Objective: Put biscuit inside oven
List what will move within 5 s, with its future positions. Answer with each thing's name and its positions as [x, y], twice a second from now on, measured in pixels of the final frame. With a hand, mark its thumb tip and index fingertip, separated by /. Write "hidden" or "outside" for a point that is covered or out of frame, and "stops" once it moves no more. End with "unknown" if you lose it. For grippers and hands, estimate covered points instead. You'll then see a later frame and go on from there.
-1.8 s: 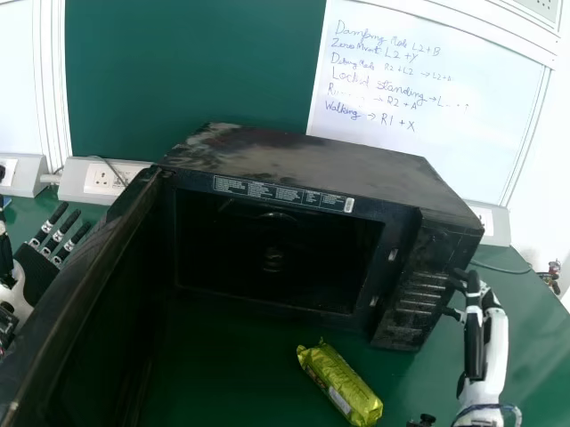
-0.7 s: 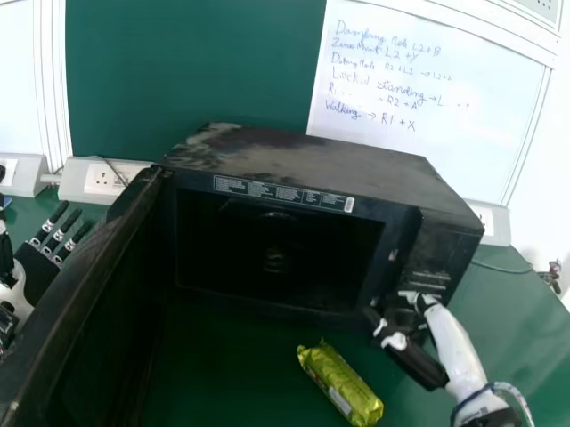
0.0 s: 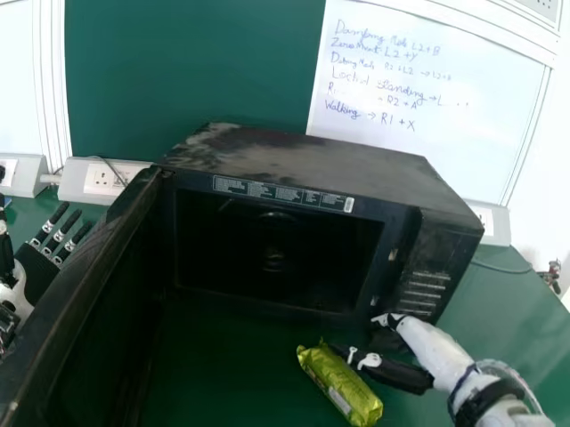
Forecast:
yellow-green biscuit packet: [339, 383] [339, 383] [339, 383] [339, 383] [339, 383] [339, 383] [339, 383] [337, 384] [335, 385] [332, 385] [326, 383]
left robot hand: [0, 196]/[67, 204] [0, 193]/[68, 201] [0, 191]/[69, 200] [0, 189]/[69, 199] [0, 188]/[69, 197] [0, 188]/[69, 197] [0, 187]/[69, 196] [0, 184]/[69, 194] stops
right robot hand: [330, 347]/[368, 324] [316, 369]/[354, 338] [311, 383]/[350, 346] [314, 390]/[351, 350] [316, 398]/[353, 354] [320, 392]/[361, 359] [316, 402]/[354, 362] [316, 412]/[347, 368] [317, 415]/[345, 370] [314, 405]/[341, 362] [308, 399]/[335, 359]

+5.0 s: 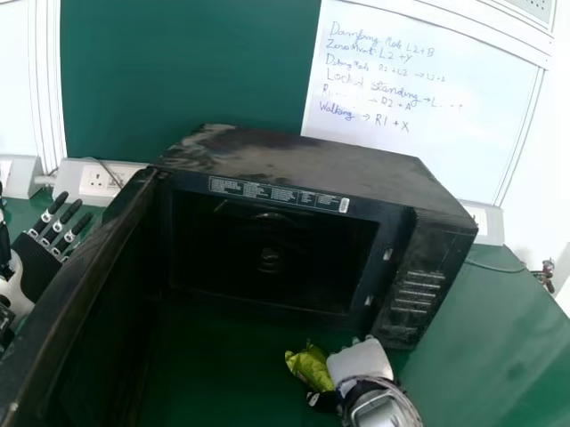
yellow-green biscuit packet: [326, 383] [324, 384] [322, 384] [322, 382] [318, 382] [313, 382] [308, 378] [303, 358] [298, 338] [283, 315] [268, 295]
right robot hand: [308, 399]/[335, 359] [307, 399]/[332, 358] [306, 397]/[330, 356] [304, 392]/[330, 355] [300, 389]/[327, 353] [294, 388]/[322, 351] [287, 383]/[317, 345] [282, 362]/[312, 325] [276, 341]/[307, 305] [261, 320]/[292, 282] [247, 302]/[277, 263]

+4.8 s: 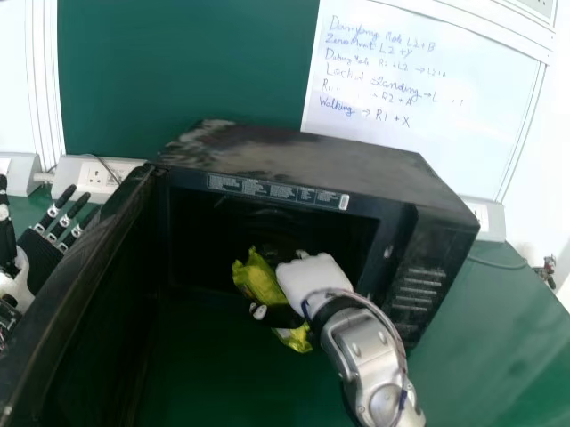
yellow-green biscuit packet: [272, 301] [262, 287] [253, 274] [248, 265] [247, 261] [249, 262] [253, 252] [256, 243] [257, 239] [260, 241] [260, 246]
right robot hand: [250, 308]/[281, 269] [241, 292]/[273, 255] [232, 277]/[265, 242] [229, 266]/[261, 233] [230, 261]/[262, 230] [232, 260]/[265, 232] [236, 248]/[270, 225] [240, 237]/[273, 218] [242, 234]/[273, 214] [245, 238]/[273, 214] [246, 246]/[272, 215]

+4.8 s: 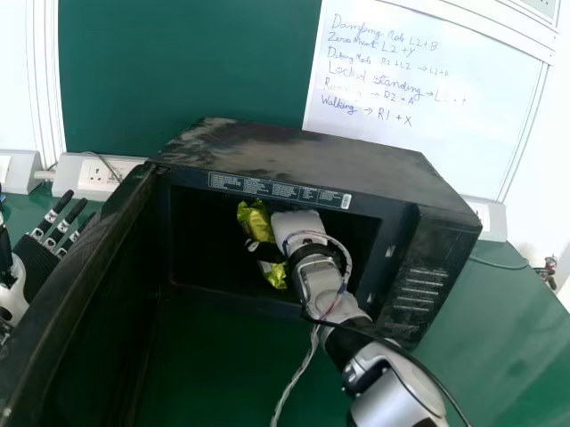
yellow-green biscuit packet: [263, 244] [257, 250] [251, 256] stops
left robot hand: [0, 181]/[71, 191] [0, 182]/[71, 192] [0, 182]/[71, 193] [0, 183]/[71, 194] [0, 185]/[70, 195] [0, 187]/[69, 197] [0, 187]/[69, 197] [0, 189]/[68, 199] [2, 189]/[69, 206] [16, 183]/[86, 203] [40, 184]/[109, 206]
right robot hand: [247, 244]/[273, 215] [246, 249]/[270, 213] [244, 253]/[266, 212] [239, 255]/[261, 211] [217, 244]/[244, 208] [209, 252]/[236, 222] [213, 270]/[240, 241] [221, 267]/[253, 242] [279, 257]/[291, 245] [370, 258]/[365, 252] [412, 269]/[405, 262]

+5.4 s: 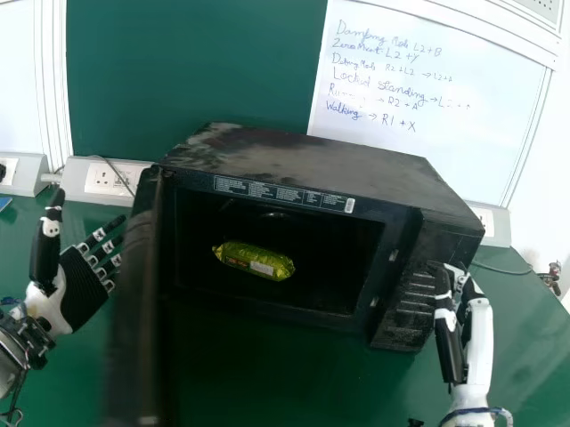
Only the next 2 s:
black microwave door: [144, 339] [216, 310] [274, 283] [276, 267] [280, 259]
left robot hand: [61, 189]/[124, 217] [72, 196]/[135, 224] [86, 200]/[148, 230] [112, 197]/[172, 229] [123, 196]/[181, 226]
right robot hand: [441, 269]/[427, 265] [463, 274]/[449, 270] [483, 278]/[469, 274] [497, 278]/[483, 274] [500, 278]/[486, 275]

